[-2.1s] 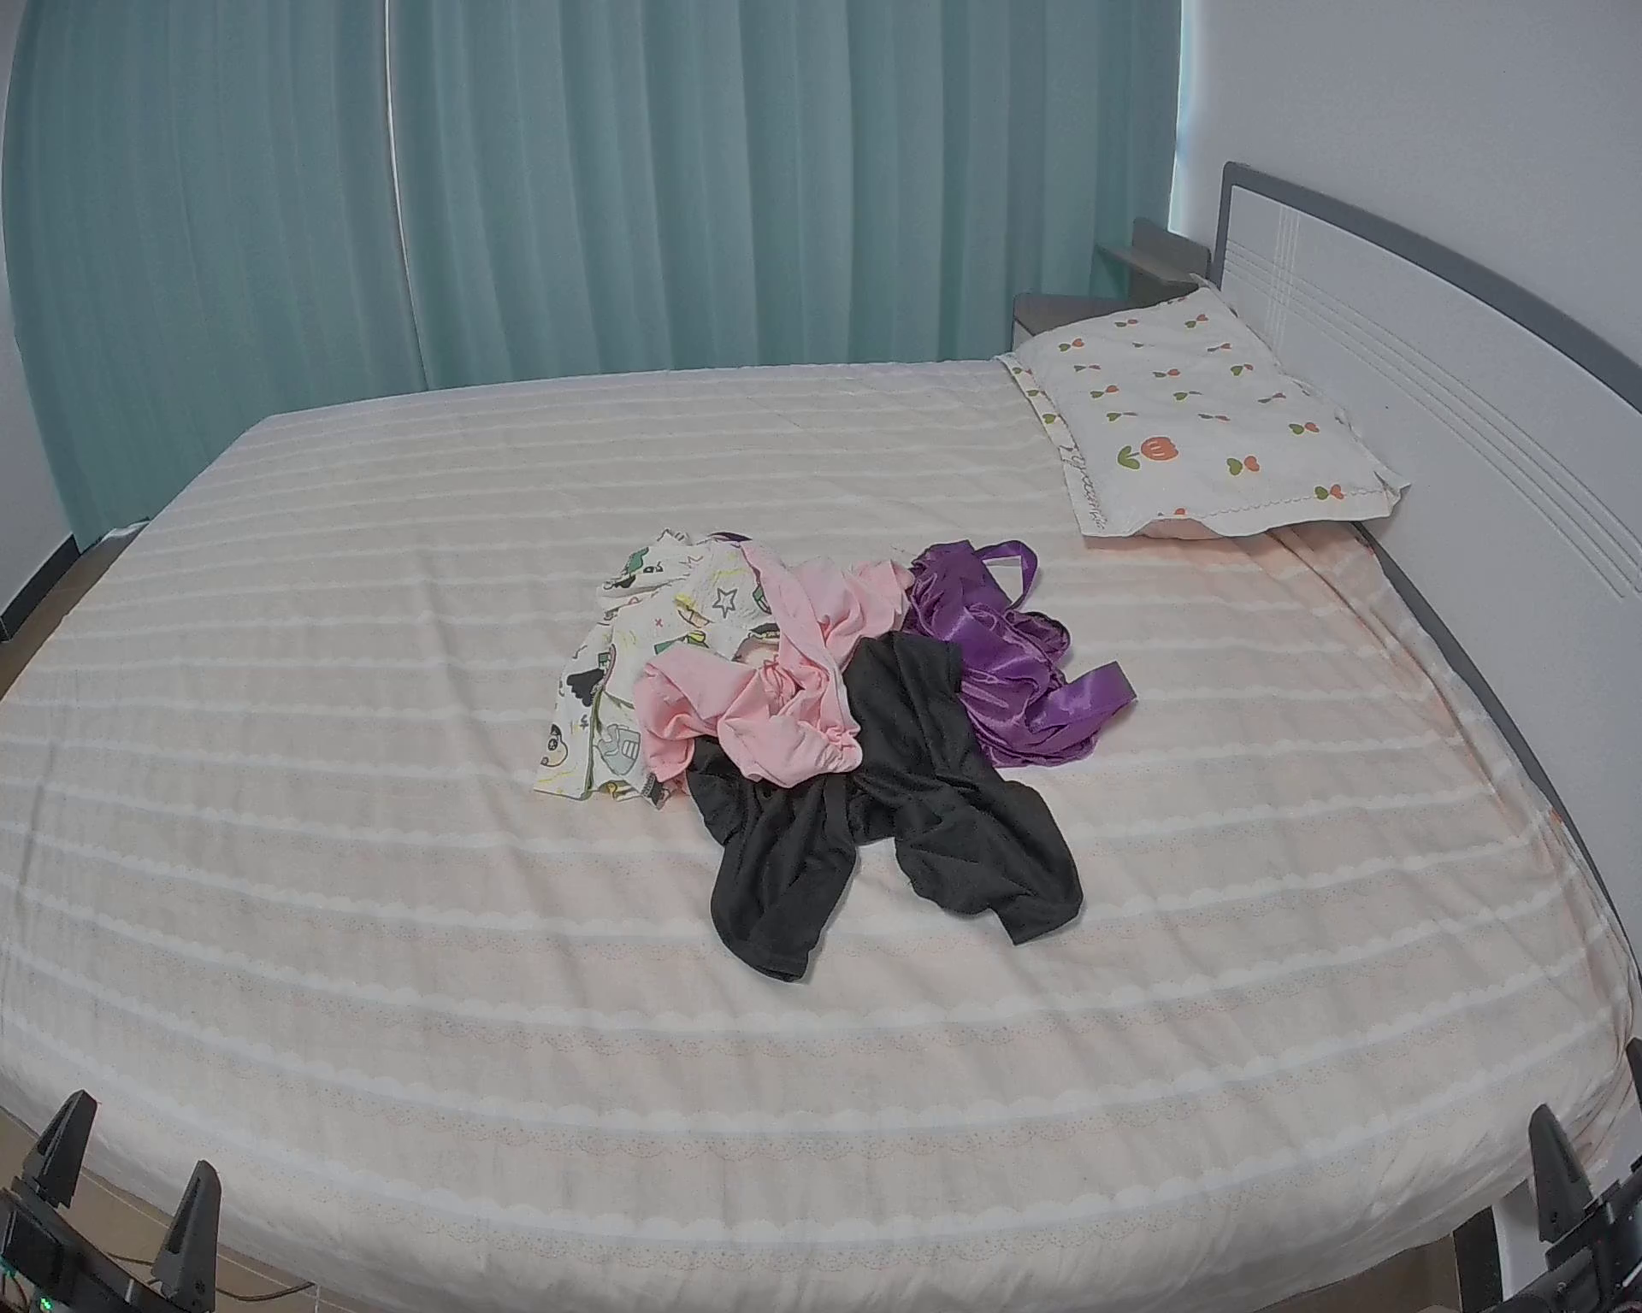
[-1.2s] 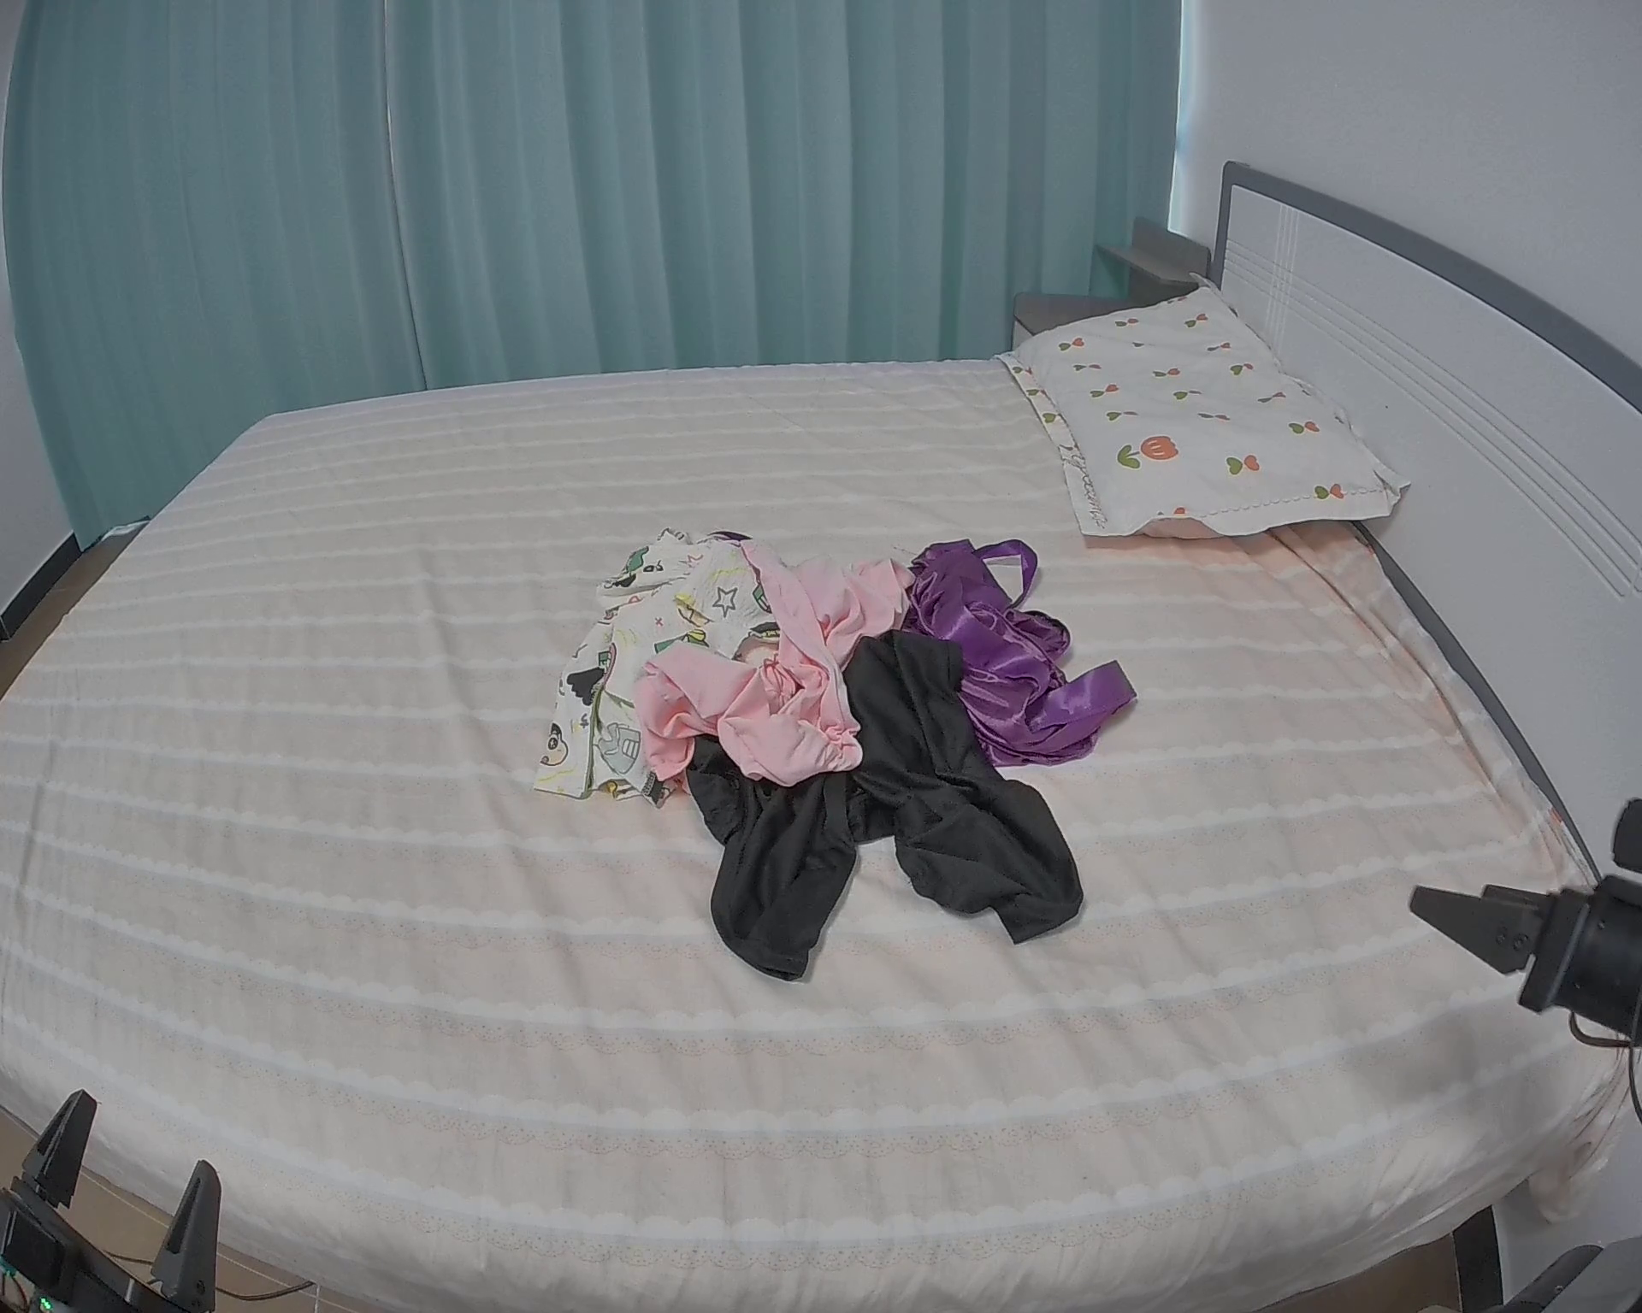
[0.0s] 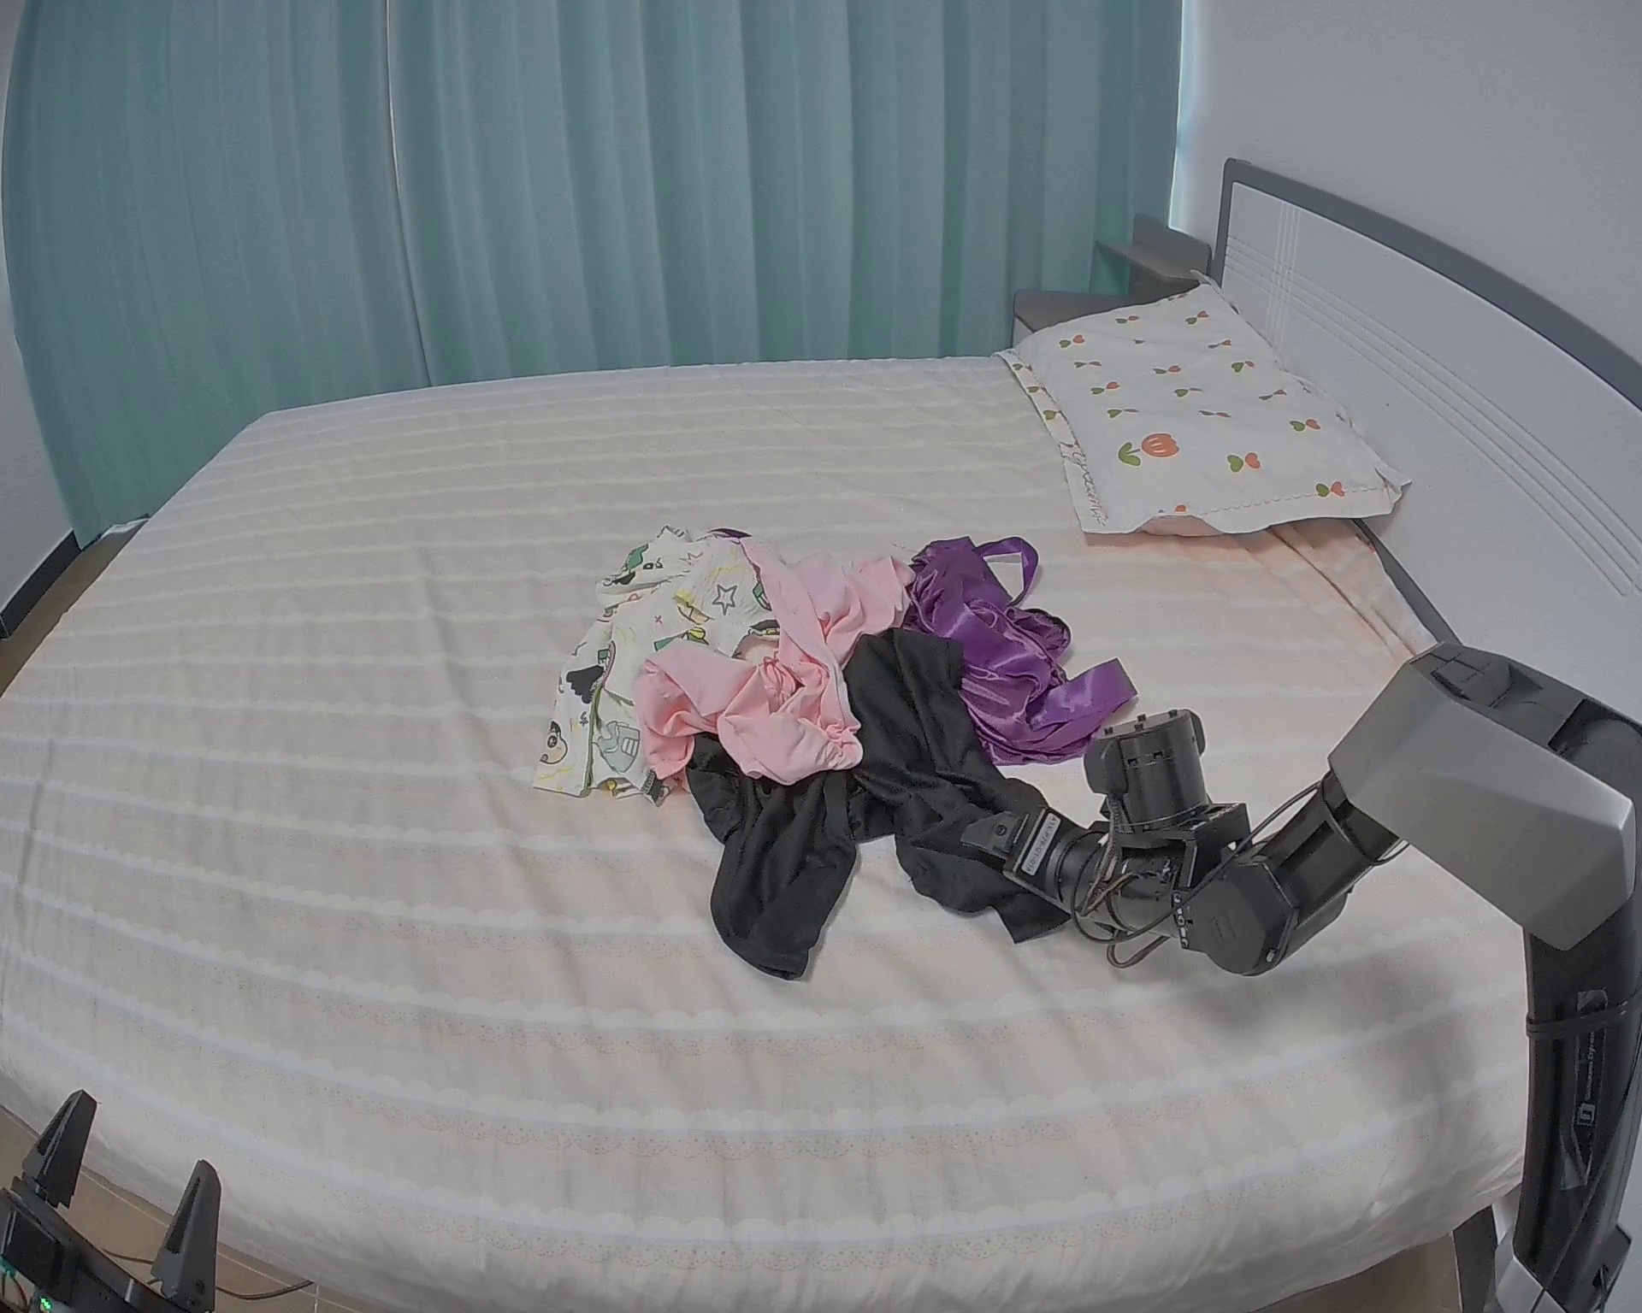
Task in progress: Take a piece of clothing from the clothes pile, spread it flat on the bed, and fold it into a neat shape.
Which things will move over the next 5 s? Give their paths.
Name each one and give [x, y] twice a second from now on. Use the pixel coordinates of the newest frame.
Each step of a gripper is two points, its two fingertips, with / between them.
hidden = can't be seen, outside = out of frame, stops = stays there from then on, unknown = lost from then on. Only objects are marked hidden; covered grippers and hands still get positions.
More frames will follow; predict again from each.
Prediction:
robot's left gripper: [89, 1097]/[206, 1166] [89, 1096]/[206, 1166] [88, 1095]/[206, 1166] outside/[86, 1028] [192, 921]/[314, 990] [431, 918]/[563, 917] [643, 889]/[774, 861] [694, 896]/[818, 870] [707, 894]/[827, 868] [714, 887]/[831, 860] [746, 879]/[753, 877]
robot's right gripper: [974, 828]/[1066, 884] [997, 862]/[1008, 869] [1029, 864]/[1033, 869] [1047, 869]/[1051, 874] [1055, 875]/[1059, 880] [1057, 878]/[1061, 883] [1054, 884]/[1058, 888] [1047, 887]/[1051, 892] [1046, 890]/[1050, 895] [1044, 890]/[1048, 894] [1036, 877]/[1040, 882]

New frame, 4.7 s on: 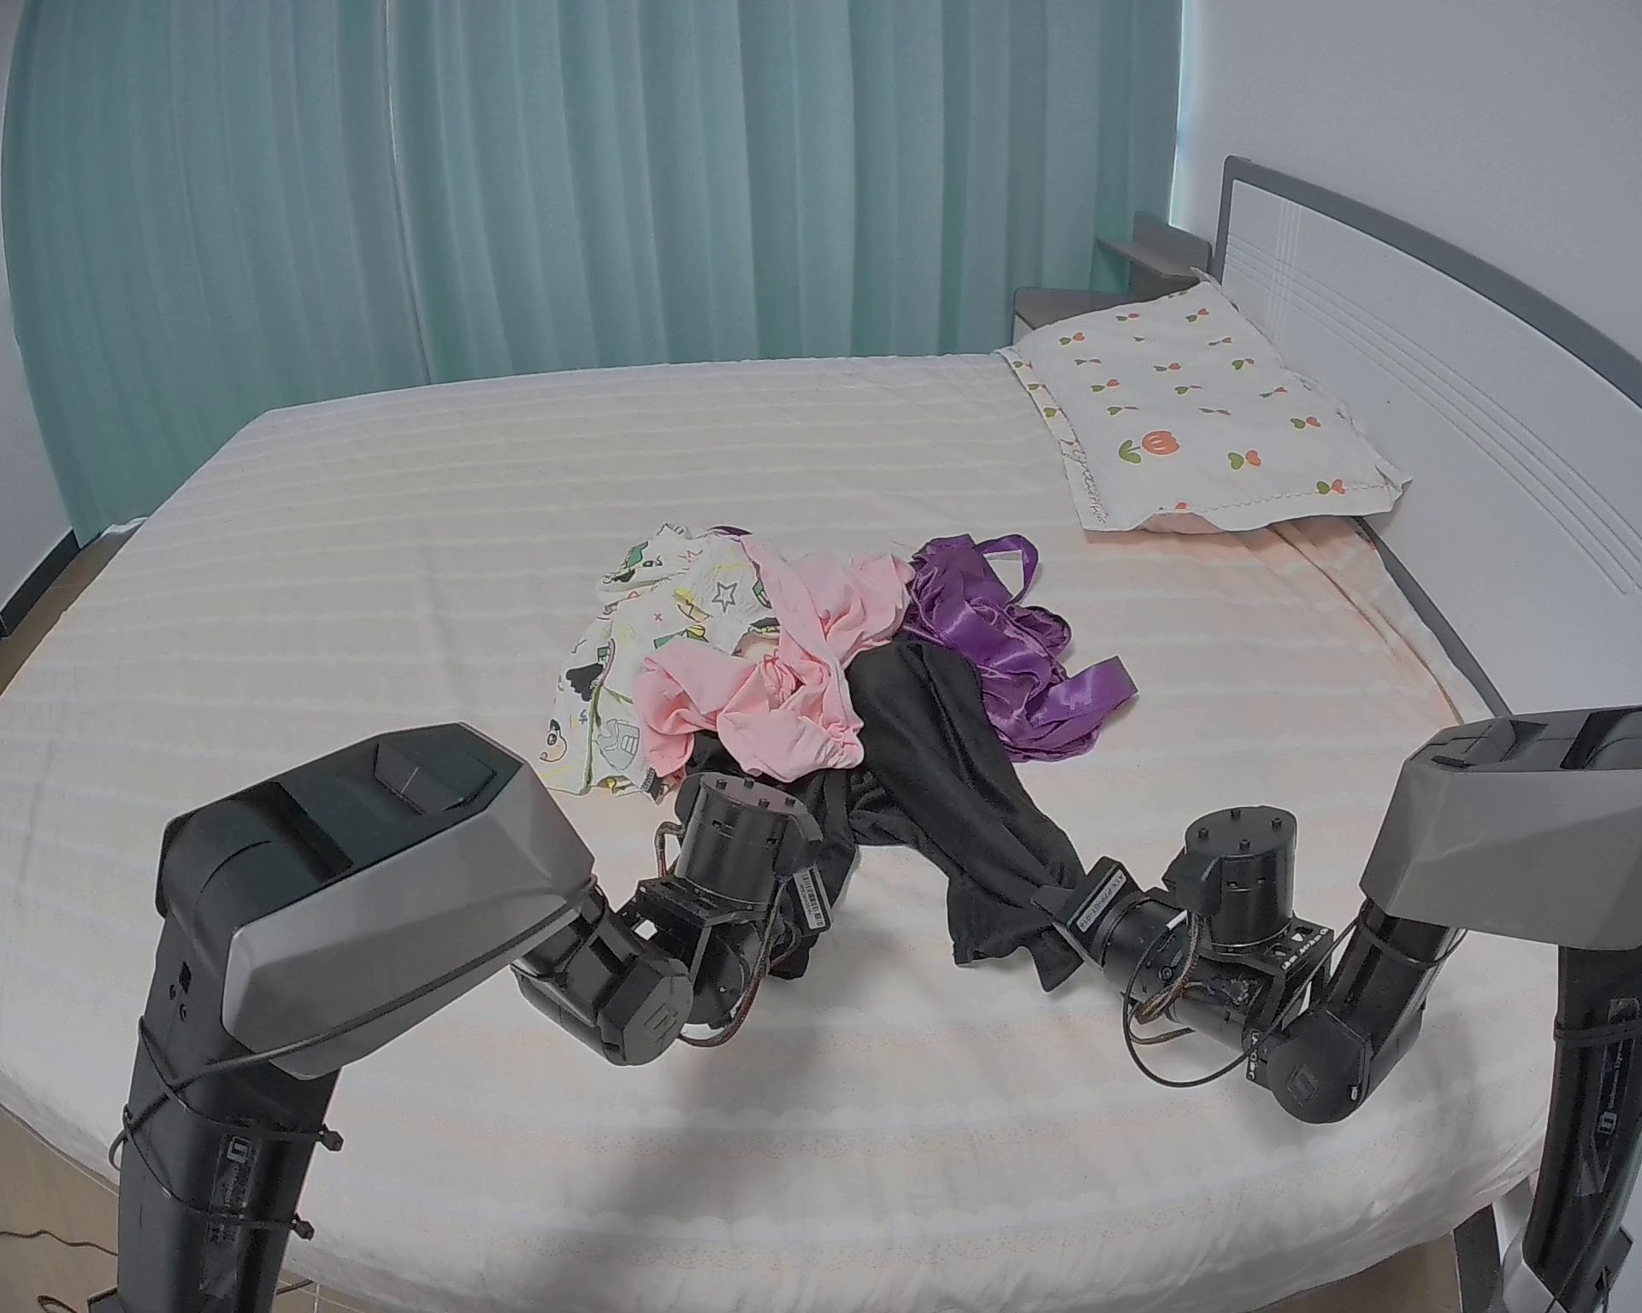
black T-shirt: [895, 813] [880, 805] [863, 828] [846, 851] [836, 866] [836, 858] [847, 850] [862, 844] [862, 854] [836, 880] [827, 889]
robot's left gripper: [738, 886]/[802, 869] [734, 851]/[741, 848] [639, 586]/[647, 579] [578, 633]/[584, 627] [602, 815]/[608, 809] [600, 831]/[606, 826] [590, 823]/[596, 818] [583, 812]/[589, 806] [570, 793]/[576, 787] [534, 798]/[540, 793] [522, 797]/[528, 792]
robot's right gripper: [1043, 889]/[1047, 894] [1031, 849]/[1034, 854] [1108, 519]/[1109, 526] [1043, 651]/[1045, 656] [1034, 739]/[1038, 743] stops

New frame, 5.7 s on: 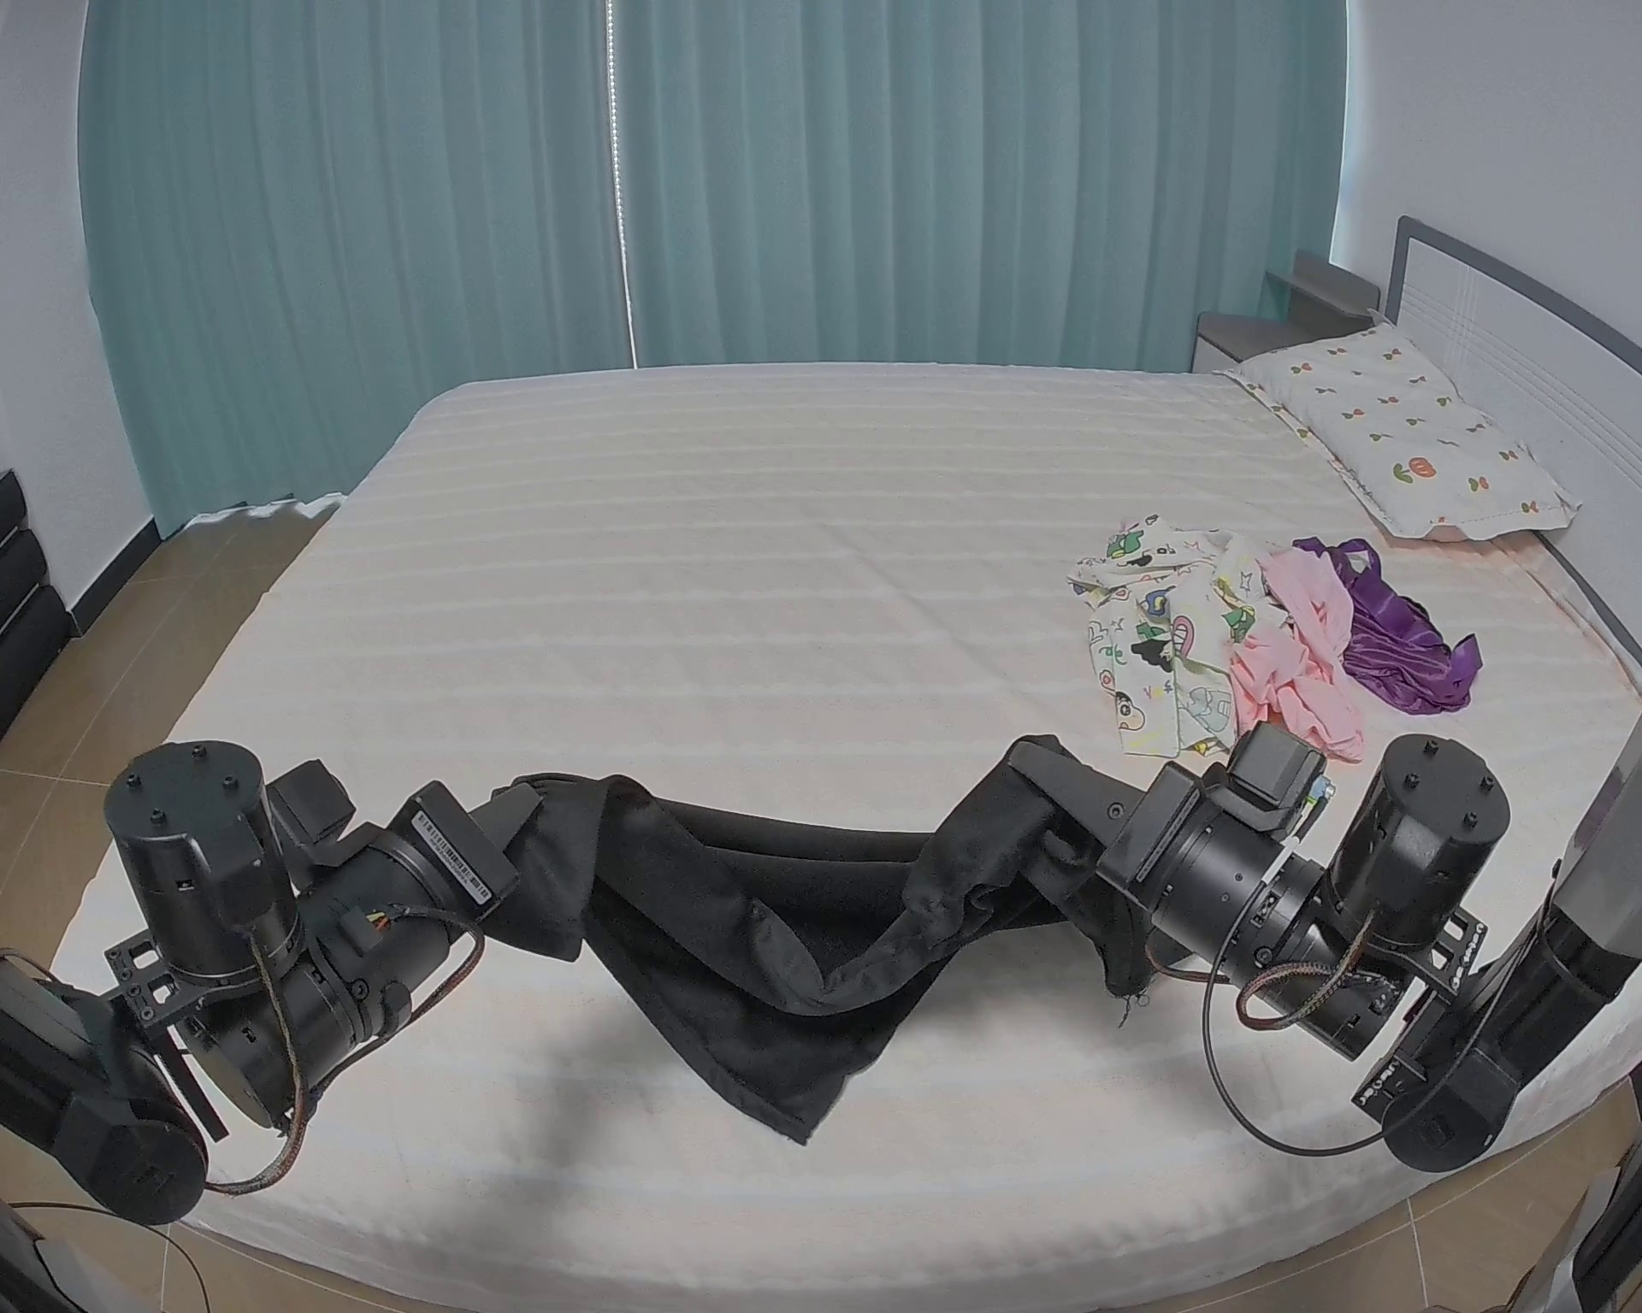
black T-shirt: [813, 903] [823, 917] [826, 881] [864, 796] [872, 622] [860, 704] [855, 781] [853, 849] [850, 901] [851, 896] [852, 884]
robot's left gripper: [522, 802]/[528, 796] [526, 806]/[532, 801] [522, 793]/[528, 787] [443, 622]/[448, 613] [357, 440]/[361, 430] [490, 518]/[495, 510] [531, 599]/[536, 593] [535, 692]/[585, 628] [488, 723]/[557, 635] [469, 779]/[543, 690] [441, 847]/[514, 755]
robot's right gripper: [1030, 746]/[1034, 750] [1036, 777]/[1040, 780] [1054, 785]/[1058, 787] [1250, 520]/[1246, 526] [1261, 99]/[1260, 108] [1164, 335]/[1167, 340] [1113, 451]/[1117, 456] [1053, 509]/[1109, 563] [1099, 583]/[1167, 650] [1110, 634]/[1170, 714] [1143, 797]/[1214, 867]

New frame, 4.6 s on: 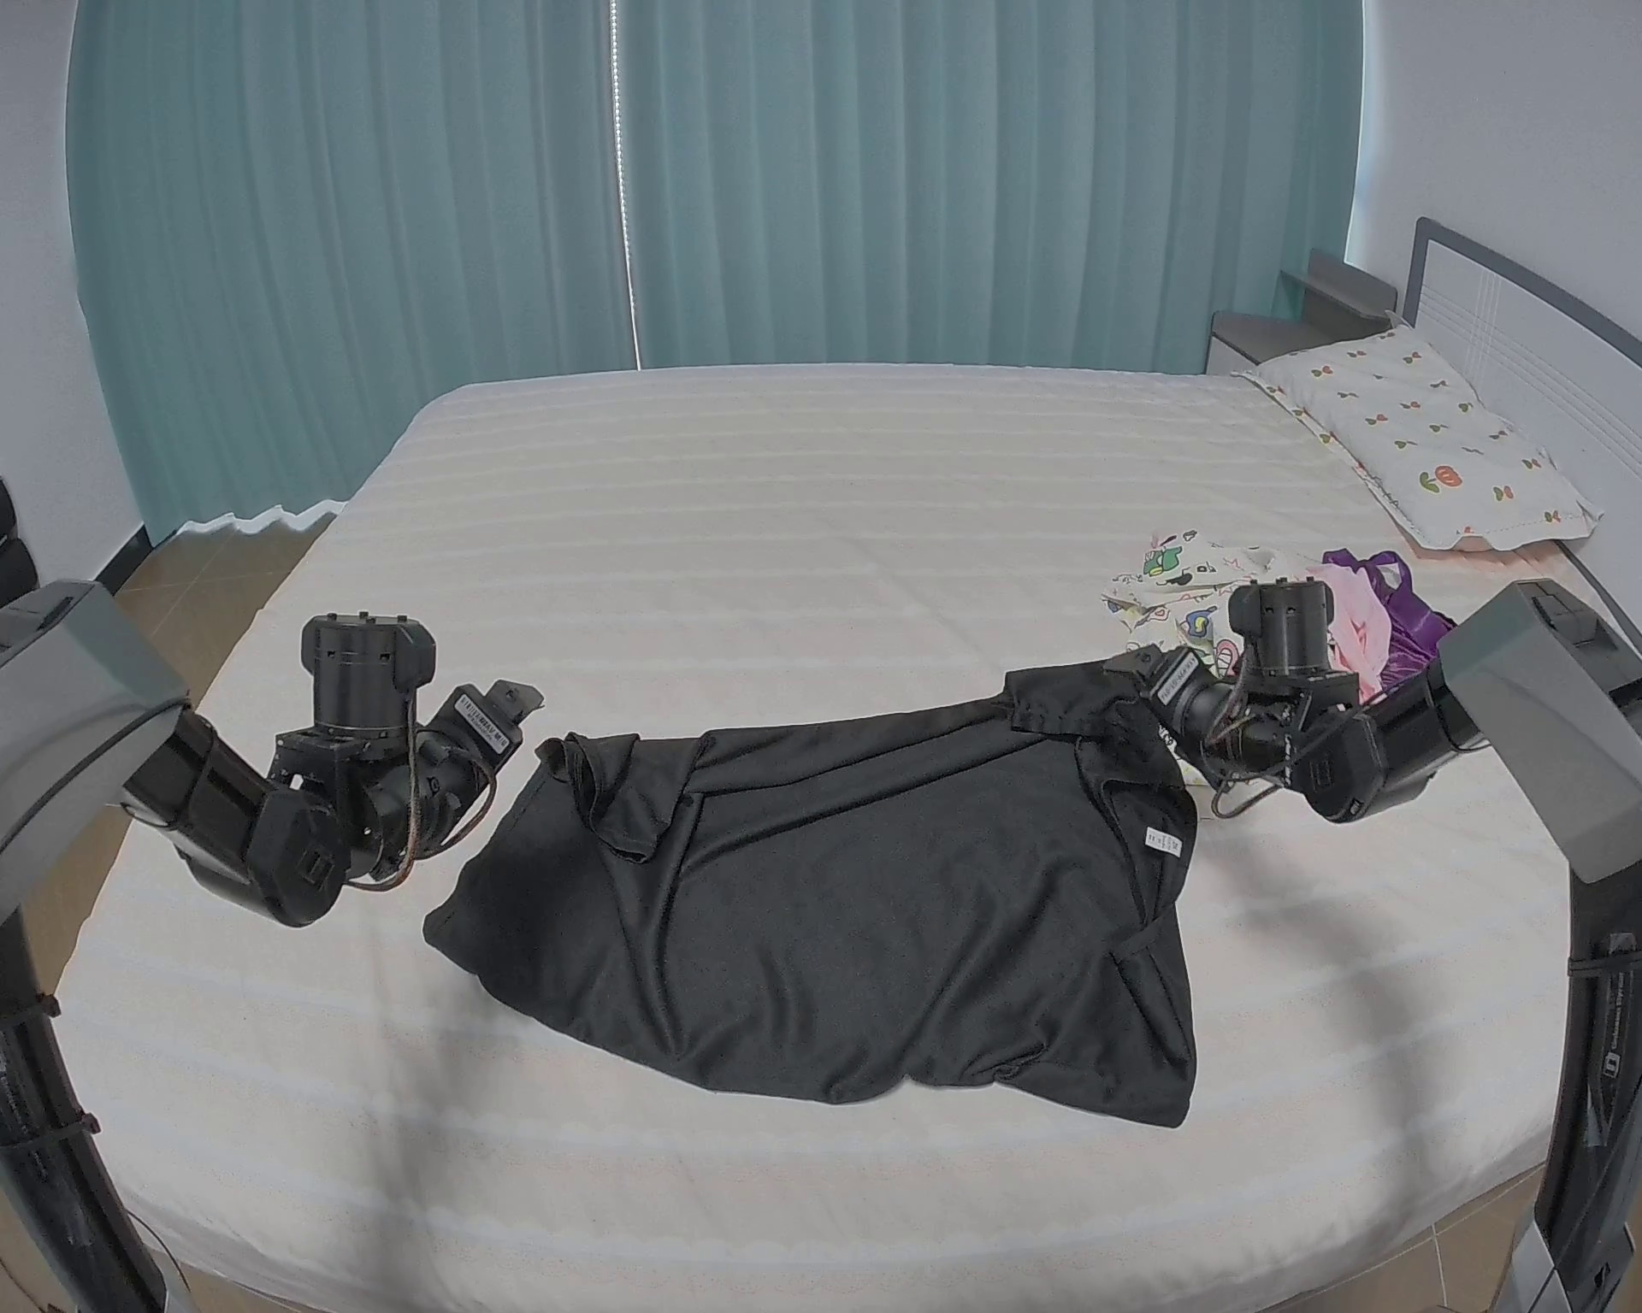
black T-shirt: [852, 895] [852, 882] [852, 875] [852, 871] [851, 869] [849, 869] [858, 882] [874, 905] [890, 928] [898, 939] [898, 939]
robot's left gripper: [464, 793]/[539, 702] [440, 865]/[514, 774] [448, 942]/[522, 861] [452, 936]/[507, 874] [467, 895]/[471, 890] [462, 886]/[466, 881] [436, 940]/[441, 935] [403, 1041]/[408, 1038] [403, 1121]/[480, 1085] [397, 1095]/[489, 1021] [404, 1082]/[491, 1003]
robot's right gripper: [1114, 661]/[1178, 740] [1150, 837]/[1221, 905] [1149, 889]/[1223, 949] [1134, 916]/[1212, 972] [1105, 996]/[1191, 1035] [1132, 1027]/[1137, 1029] [1221, 1002]/[1225, 1004] [1280, 1016]/[1284, 1017] [1245, 1060]/[1287, 1061] [1256, 960]/[1326, 985] [1190, 960]/[1264, 983]

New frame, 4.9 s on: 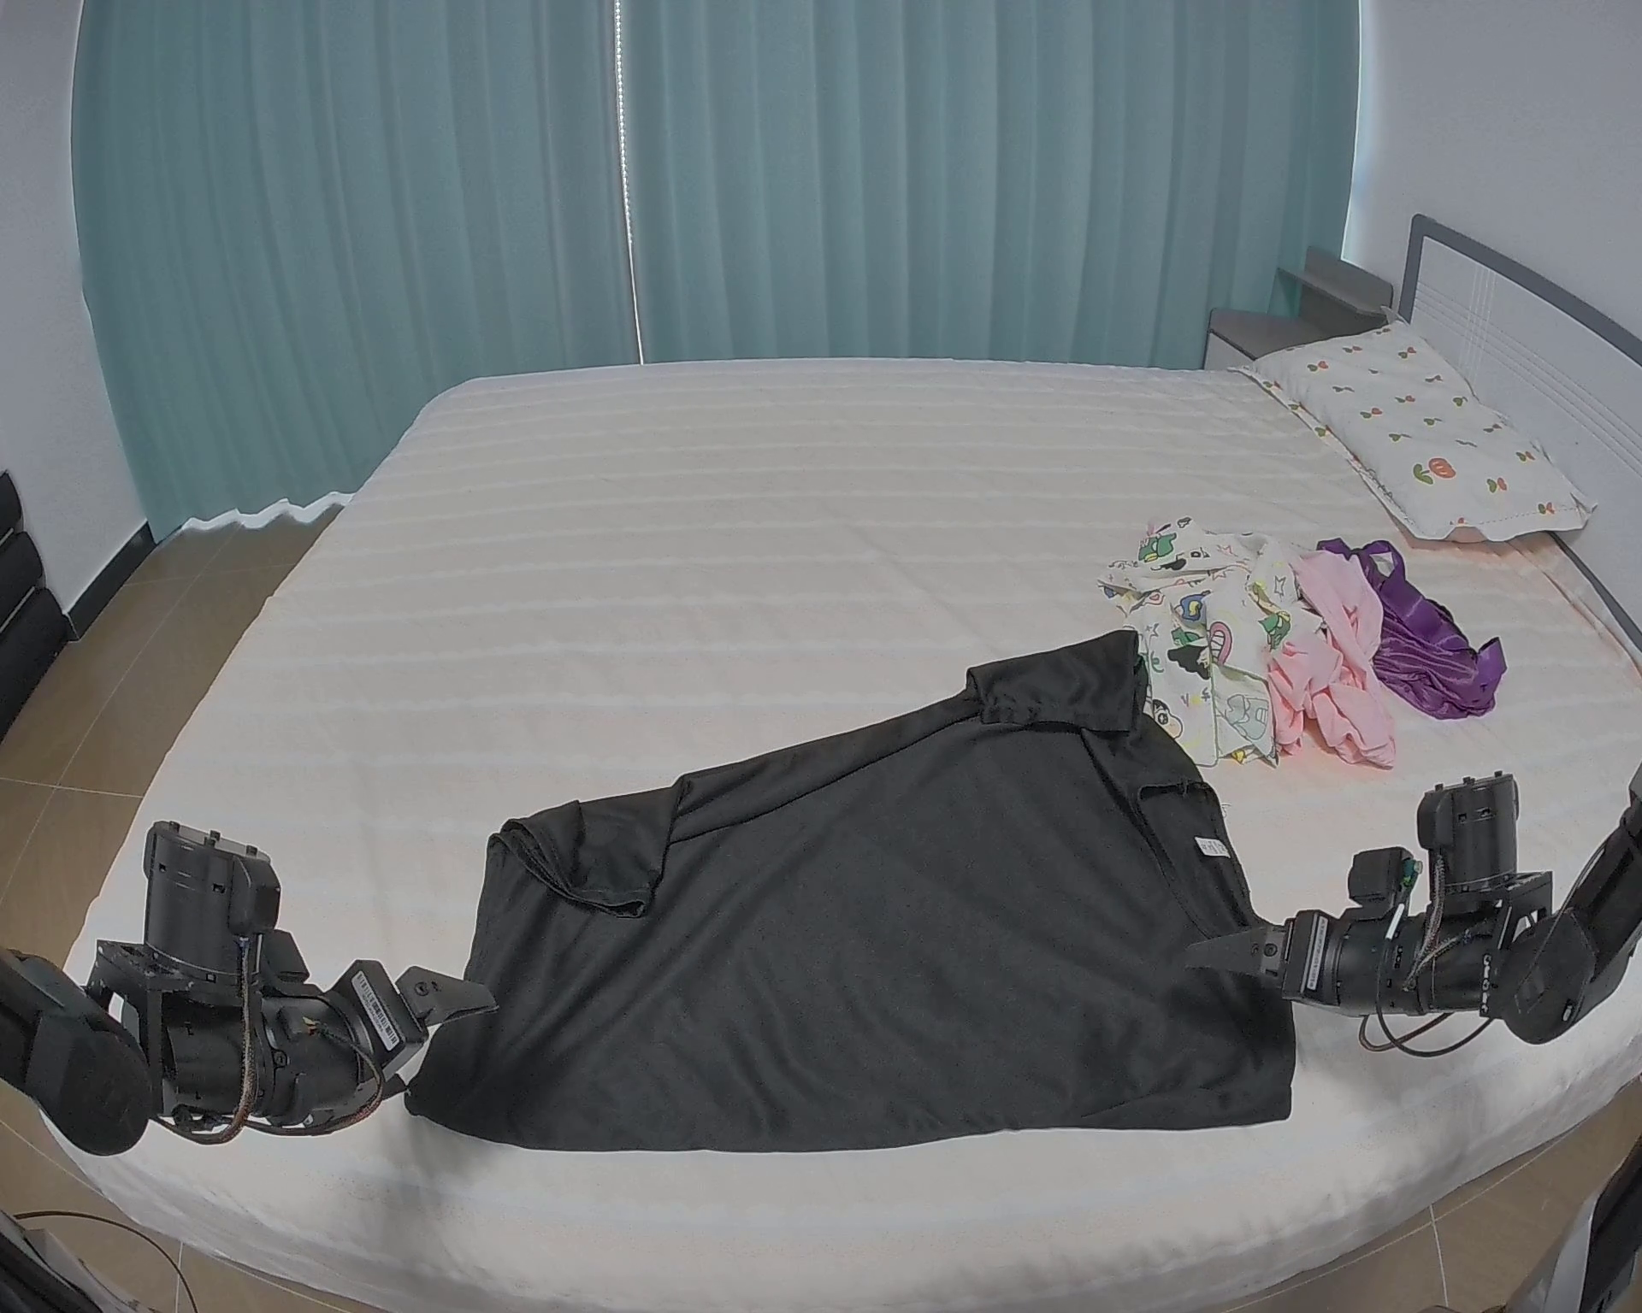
black T-shirt: [898, 939] [898, 939] [898, 939] [898, 939] [898, 939] [898, 939] [898, 938] [898, 934] [912, 909] [913, 887] [910, 867]
robot's left gripper: [404, 1081]/[491, 1003] [400, 1095]/[491, 1023] [406, 1133]/[503, 1073] [419, 1105]/[515, 1044] [426, 1121]/[525, 1066] [420, 1128]/[520, 1075] [413, 1126]/[514, 1073] [460, 1087]/[466, 1083] [444, 951]/[450, 945] [440, 916]/[446, 910] [432, 909]/[438, 903]
robot's right gripper: [1194, 947]/[1268, 972] [1232, 979]/[1305, 1000] [1249, 988]/[1321, 1012] [1261, 990]/[1331, 1014] [1261, 998]/[1331, 1022] [1259, 1004]/[1330, 1028] [1258, 1006]/[1329, 1029] [1255, 1012]/[1326, 1035] [1237, 1017]/[1308, 1041] [1225, 977]/[1248, 992] [1231, 899]/[1235, 902]

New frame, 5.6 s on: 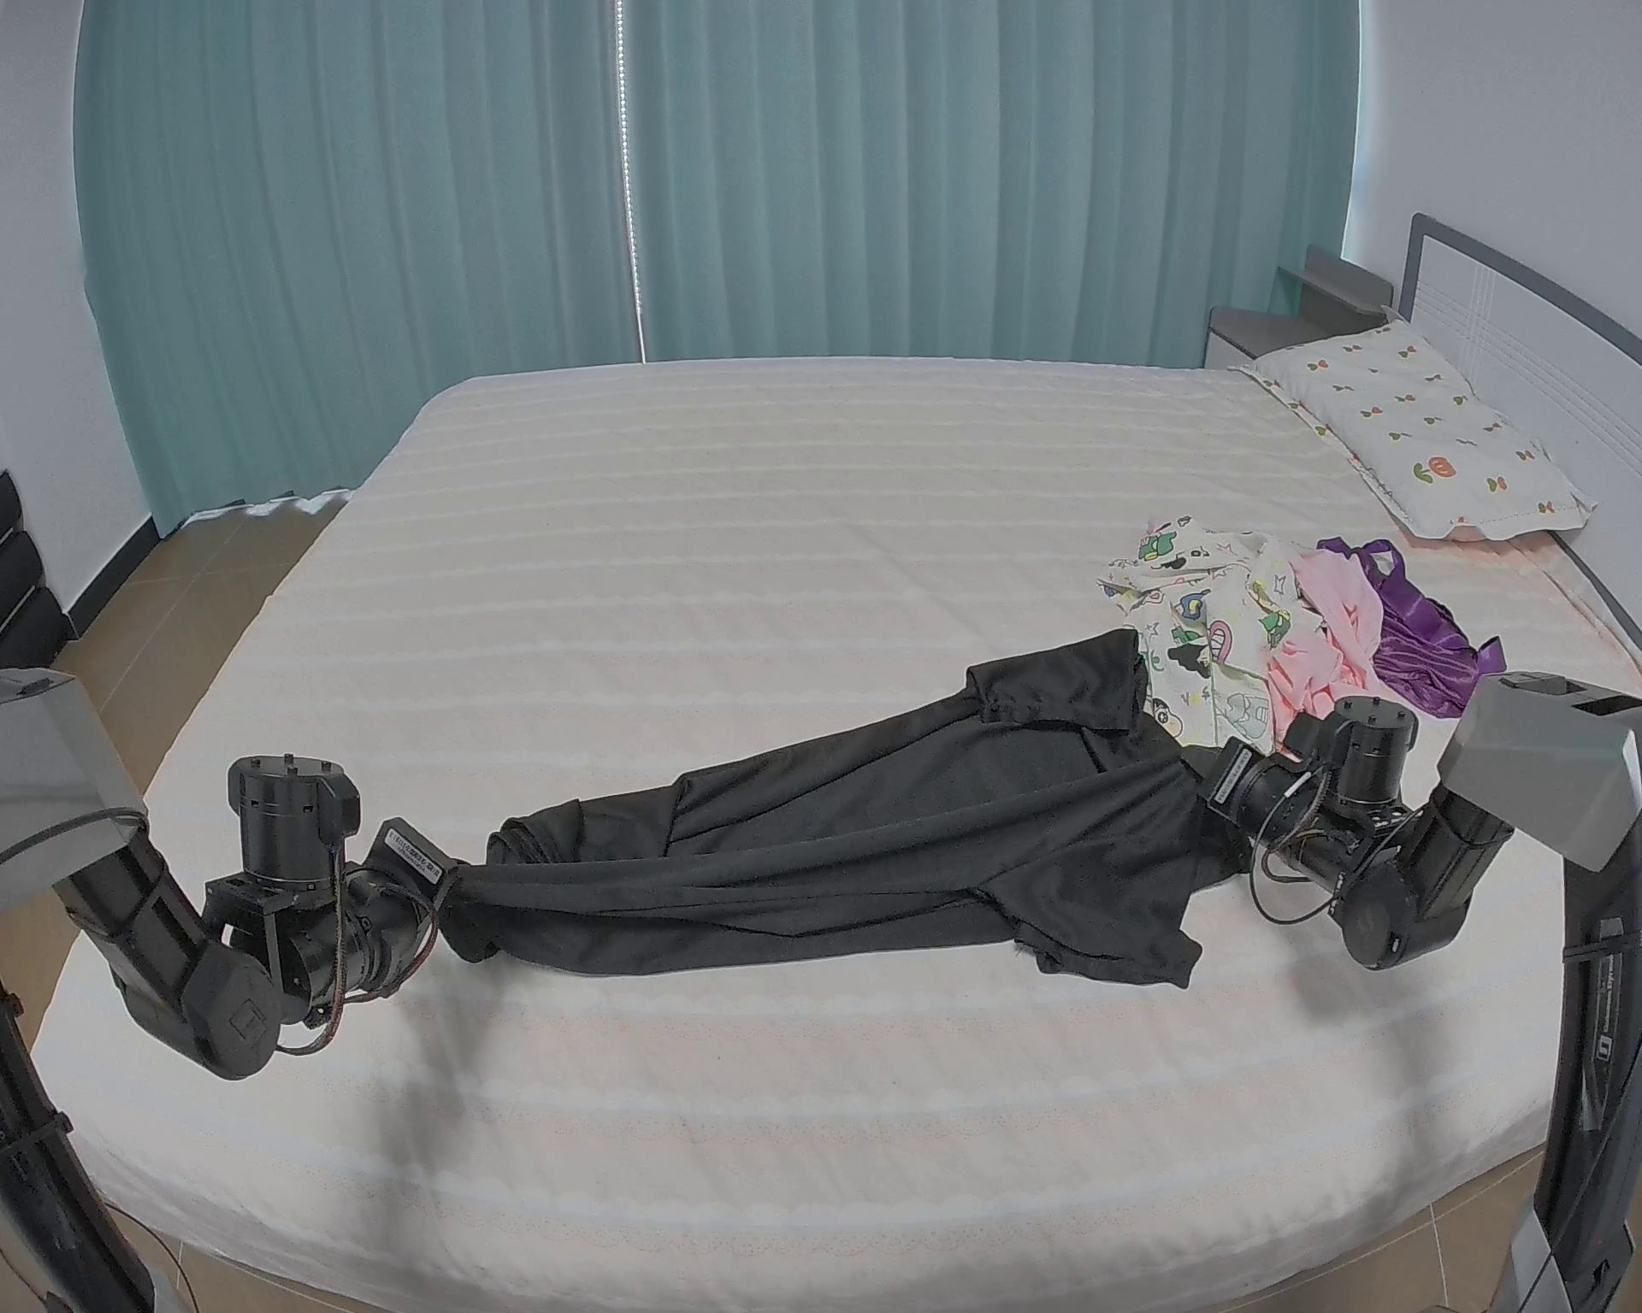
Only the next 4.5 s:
black T-shirt: [906, 844] [903, 846] [903, 846] [903, 846] [903, 846] [903, 846] [903, 846] [907, 850] [910, 882] [906, 921]
robot's left gripper: [449, 884]/[453, 877] [457, 903]/[461, 896] [459, 907]/[463, 900] [459, 906]/[463, 899] [459, 906]/[463, 898] [459, 906]/[463, 898] [459, 906]/[463, 899] [463, 914]/[467, 907] [453, 968]/[458, 961] [452, 1081]/[458, 1076]
robot's right gripper: [1190, 747]/[1194, 750] [1151, 749]/[1192, 780] [1221, 751]/[1275, 806] [1160, 870]/[1220, 900] [1117, 929]/[1185, 935] [1111, 955]/[1181, 955] [1105, 967]/[1161, 962] [1164, 984]/[1169, 983] [1235, 1047]/[1238, 1047] [1267, 1122]/[1270, 1121]

